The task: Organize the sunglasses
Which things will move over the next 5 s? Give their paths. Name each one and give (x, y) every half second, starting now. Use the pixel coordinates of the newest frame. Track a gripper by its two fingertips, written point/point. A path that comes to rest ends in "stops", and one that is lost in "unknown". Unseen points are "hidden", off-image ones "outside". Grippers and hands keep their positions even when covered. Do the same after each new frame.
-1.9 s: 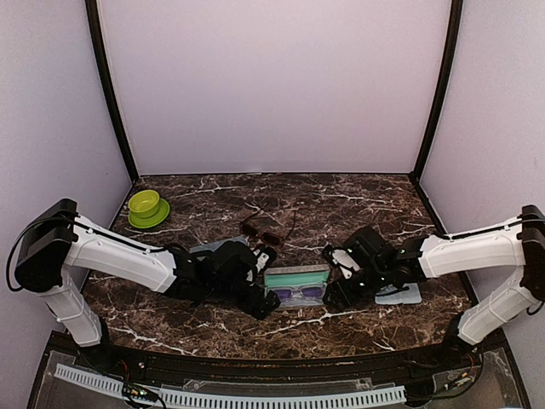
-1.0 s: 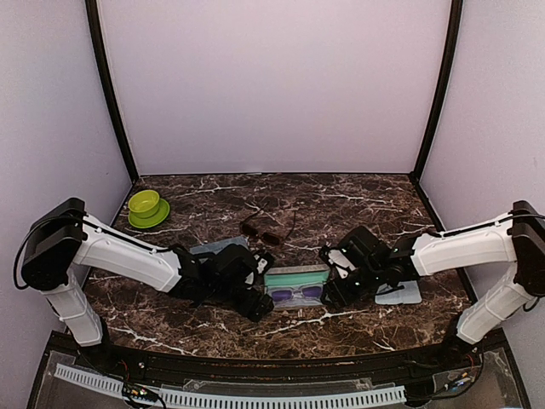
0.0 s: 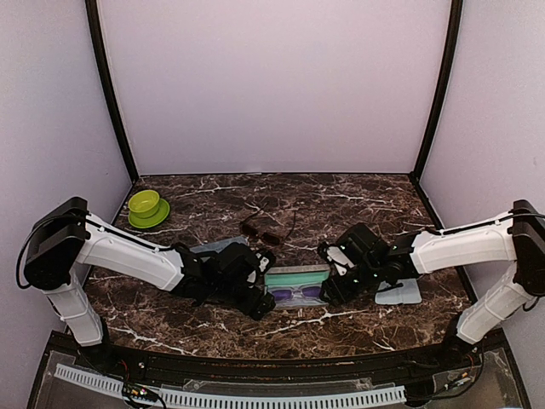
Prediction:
robot's left gripper: (248, 287)/(273, 305) (248, 286)/(273, 303) (248, 285)/(273, 301) (254, 281)/(280, 299) (261, 261)/(279, 269) (276, 256)/(289, 261) (277, 262)/(288, 266) (276, 268)/(288, 273) (275, 274)/(288, 280) (270, 288)/(283, 295) (254, 272)/(276, 295)
robot's right gripper: (321, 297)/(339, 286) (322, 298)/(339, 287) (321, 294)/(339, 283) (322, 281)/(340, 270) (316, 262)/(329, 256) (313, 266)/(323, 261) (313, 270)/(322, 266) (312, 276)/(322, 271) (312, 282)/(321, 276) (313, 290)/(325, 284) (314, 300)/(336, 289)

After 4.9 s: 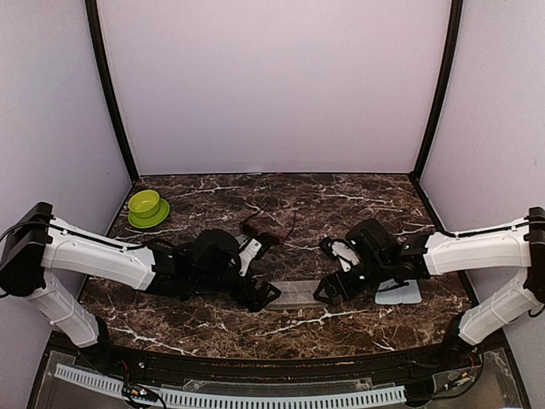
grey glasses case: (296, 294) (296, 294) (296, 294) (303, 290) (324, 274) (338, 261) stops
robot's left gripper: (254, 273)/(279, 293) (264, 275)/(275, 304) (269, 281)/(275, 309) (280, 285)/(283, 307) (304, 263)/(306, 283) (317, 253)/(319, 272) (314, 248)/(316, 274) (254, 209)/(270, 233) (215, 232)/(231, 254) (213, 249)/(224, 270) (216, 252)/(225, 267)
robot's right gripper: (315, 297)/(337, 285) (312, 306)/(331, 296) (311, 309)/(328, 299) (315, 307)/(336, 296) (336, 277)/(360, 269) (340, 279)/(364, 272) (343, 277)/(366, 272) (338, 271)/(361, 265) (328, 265)/(349, 258) (327, 267)/(347, 259) (322, 268)/(341, 261)

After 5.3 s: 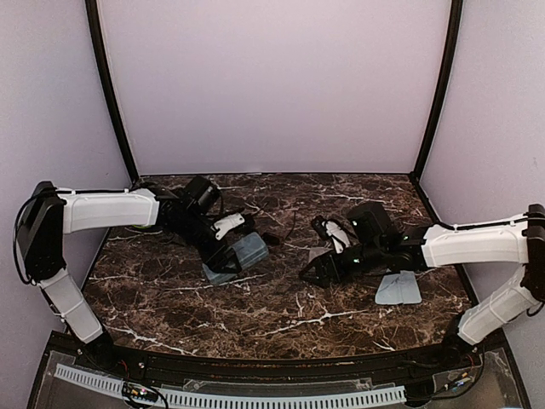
blue glasses case with green lining: (236, 258) (265, 275) (272, 273) (272, 273) (272, 273) (272, 274) stops
robot's left gripper: (230, 255)/(240, 271) (262, 274)/(267, 285) (270, 273)/(273, 283) (272, 274)/(271, 284) stops
robot's right gripper: (300, 276)/(320, 266) (283, 289)/(297, 270) (281, 280)/(291, 260) (285, 274)/(289, 257) (284, 277)/(286, 260) (282, 276)/(284, 261) stops

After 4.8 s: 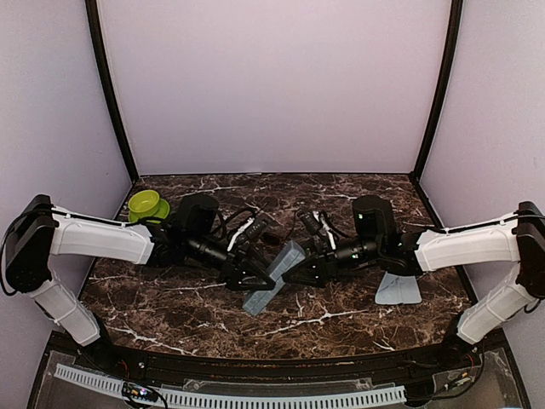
blue glasses case with green lining: (274, 278) (276, 280) (278, 284) (277, 284) (278, 292) (278, 296) (273, 293) (272, 292) (271, 289) (270, 289) (262, 289)
robot's left gripper: (275, 274)/(273, 286) (275, 277)/(273, 288) (277, 277)/(272, 287) (274, 274)/(268, 283) (259, 259)/(259, 262) (252, 254)/(253, 264) (256, 275)/(261, 289) (259, 279)/(261, 286) (255, 276)/(257, 281) (258, 280)/(260, 284) (253, 276)/(255, 280)
robot's right gripper: (284, 278)/(284, 265) (286, 282)/(286, 268) (293, 287)/(289, 270) (295, 292)/(289, 272) (304, 308)/(297, 290) (300, 306)/(296, 290) (294, 303)/(292, 289) (292, 302)/(291, 288) (291, 300)/(291, 286) stops

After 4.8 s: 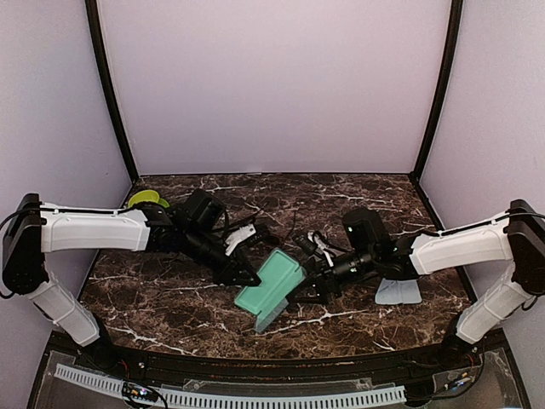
blue glasses case with green lining: (270, 289) (250, 289) (238, 280) (237, 285) stops
light blue cleaning cloth: (398, 285) (398, 285) (398, 285) (398, 285) (398, 285) (398, 285) (377, 293) (355, 301) (307, 325) (302, 327) (302, 327)
robot's left gripper: (257, 279)/(259, 283) (236, 274)/(238, 279) (227, 264)/(229, 270) (230, 264)/(234, 279) (233, 240)/(244, 275) (230, 217)/(251, 250) (232, 223)/(253, 254) (231, 222)/(252, 254) (223, 227)/(246, 256) (231, 230)/(255, 257) (234, 230)/(257, 257)
robot's right gripper: (289, 298)/(290, 285) (295, 299)/(302, 279) (319, 271)/(342, 259) (340, 258)/(369, 251) (360, 257)/(393, 255) (389, 272)/(410, 276) (384, 277)/(396, 280) (340, 301)/(350, 299) (286, 341)/(298, 329) (319, 333)/(331, 324) (319, 338)/(329, 332)

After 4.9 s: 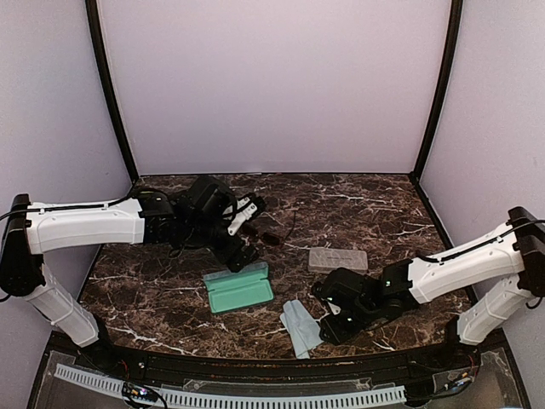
light blue cleaning cloth: (302, 327) (302, 327) (302, 327) (308, 326) (314, 325) (314, 326) (315, 327) (315, 327) (316, 327) (316, 327) (313, 319)
robot's left gripper: (234, 230)/(257, 257) (234, 230)/(258, 257) (241, 236)/(261, 262) (271, 254)/(279, 272) (305, 289)/(308, 302) (319, 295)/(323, 306) (323, 294)/(327, 305) (327, 292)/(332, 303) (327, 294)/(330, 303) (327, 300)/(328, 300) (320, 296)/(320, 296)
robot's right gripper: (321, 337)/(332, 331) (315, 338)/(322, 334) (323, 335)/(324, 334) (337, 328)/(337, 328) (345, 322)/(345, 322) (345, 324)/(345, 324) (348, 327)/(348, 327) (348, 327)/(348, 327) (348, 327)/(348, 327) (348, 325)/(348, 325) (345, 311)/(345, 311)

